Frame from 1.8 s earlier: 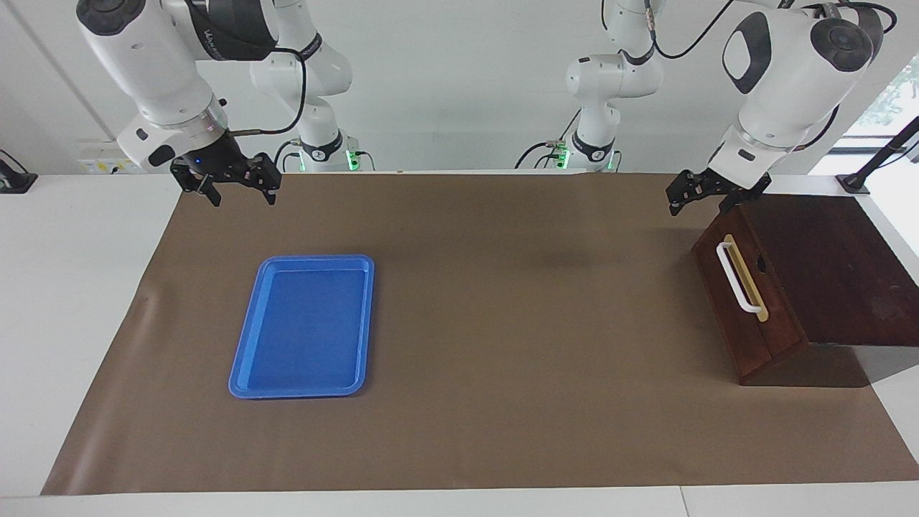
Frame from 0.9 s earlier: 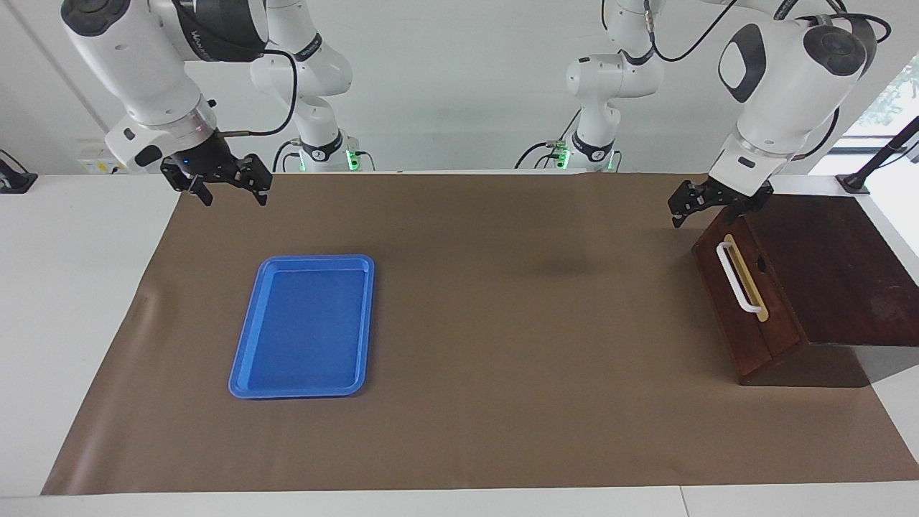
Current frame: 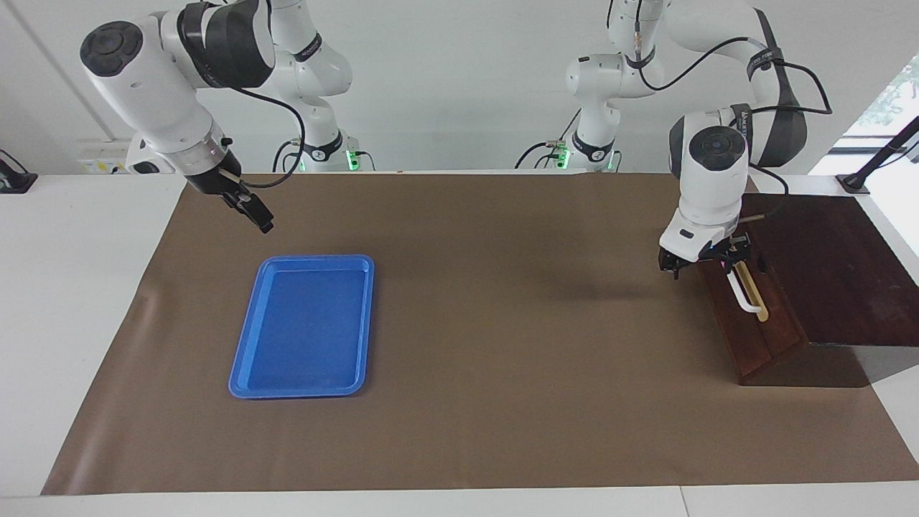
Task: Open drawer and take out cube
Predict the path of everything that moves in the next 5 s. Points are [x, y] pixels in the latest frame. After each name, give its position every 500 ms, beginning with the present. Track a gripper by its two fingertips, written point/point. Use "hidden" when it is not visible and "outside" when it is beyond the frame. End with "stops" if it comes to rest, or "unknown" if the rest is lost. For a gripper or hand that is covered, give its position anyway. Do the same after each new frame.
wooden drawer with white handle: [798, 279] [798, 279] [796, 279] [774, 281] [742, 284] [714, 287] stops
yellow cube: hidden hidden hidden [748, 269] [719, 271] [686, 273] stops
robot's left gripper: [682, 280]/[730, 275] [692, 284]/[739, 278] [691, 288]/[738, 282] [669, 302]/[712, 291] [618, 305]/[660, 294] [599, 304]/[640, 293] [597, 287]/[639, 272] [673, 281]/[694, 249] [735, 291]/[721, 252] [710, 291]/[690, 255] [698, 289]/[684, 264]
robot's right gripper: [253, 213]/[276, 241] [292, 230]/[299, 264] [325, 251]/[327, 288] [373, 266]/[377, 305] [405, 273]/[406, 313] [419, 273]/[423, 312] stops

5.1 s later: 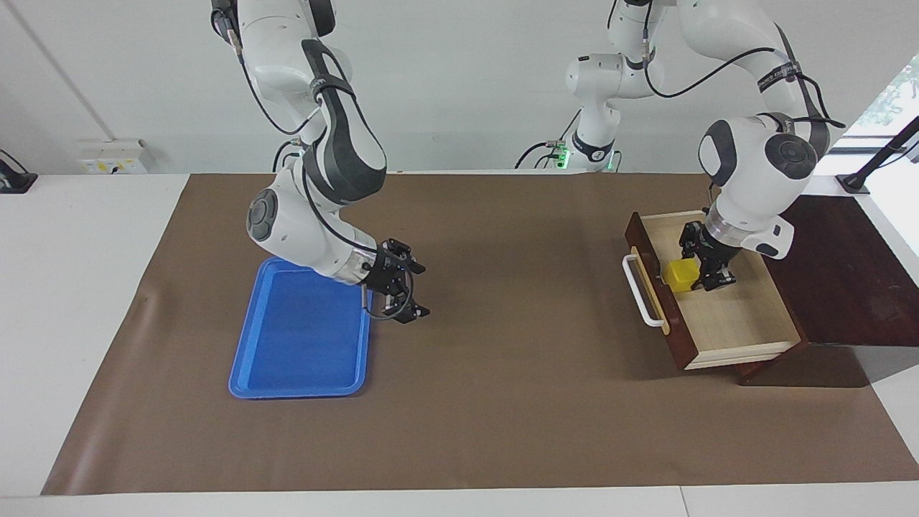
yellow cube: [682, 274] [690, 270] [616, 270] [556, 263] [508, 257] stops
robot's left gripper: [697, 288]/[685, 266] [707, 283]/[694, 261] [639, 283]/[625, 260] [557, 273]/[544, 252] [527, 269]/[515, 250] stops
robot's right gripper: [422, 274]/[425, 313] [422, 273]/[425, 313] [422, 274]/[425, 313] [422, 272]/[426, 312] [438, 265]/[446, 303] [444, 262]/[457, 297] [459, 256]/[471, 291] [481, 252]/[495, 285] [498, 258]/[511, 292] [501, 256]/[515, 289] [505, 261]/[514, 282]

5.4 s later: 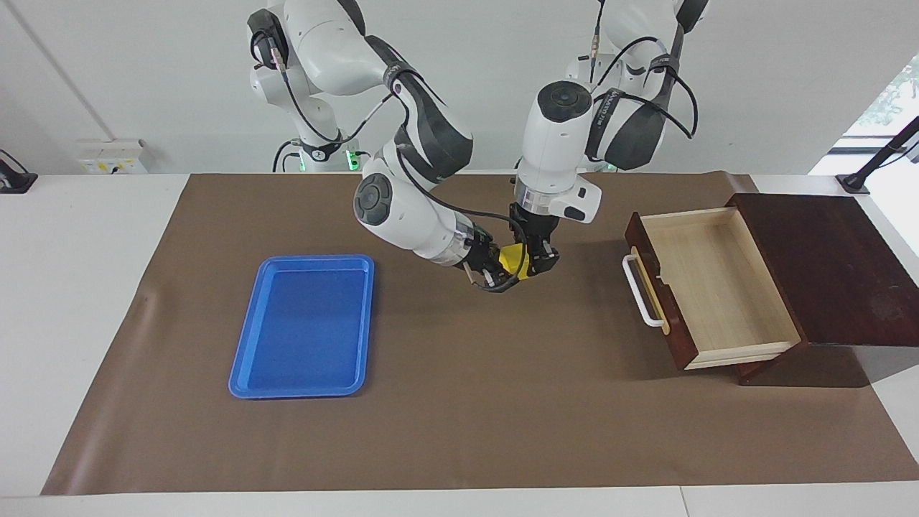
wooden drawer with white handle: [711, 289] [711, 289] [711, 289] [713, 289] [722, 288] [752, 285] [792, 281] stops
yellow cube: [514, 261] [472, 287] [388, 314] [316, 318] [300, 313] [303, 315] stops
robot's left gripper: [533, 274]/[521, 254] [551, 280]/[531, 246] [617, 294]/[598, 258] [661, 298]/[646, 260] [673, 295]/[661, 258] [723, 293]/[708, 255] [763, 288]/[749, 251] [763, 287]/[750, 250] [737, 278]/[736, 242] [699, 236]/[726, 212] [677, 219]/[718, 207]
robot's right gripper: [505, 261]/[514, 282] [476, 282]/[482, 305] [377, 317]/[380, 340] [308, 313]/[306, 335] [299, 311]/[295, 331] [307, 310]/[304, 331] [305, 300]/[300, 335] [280, 263]/[283, 295] [284, 223]/[300, 247] [265, 211]/[299, 224] [242, 218]/[289, 216]

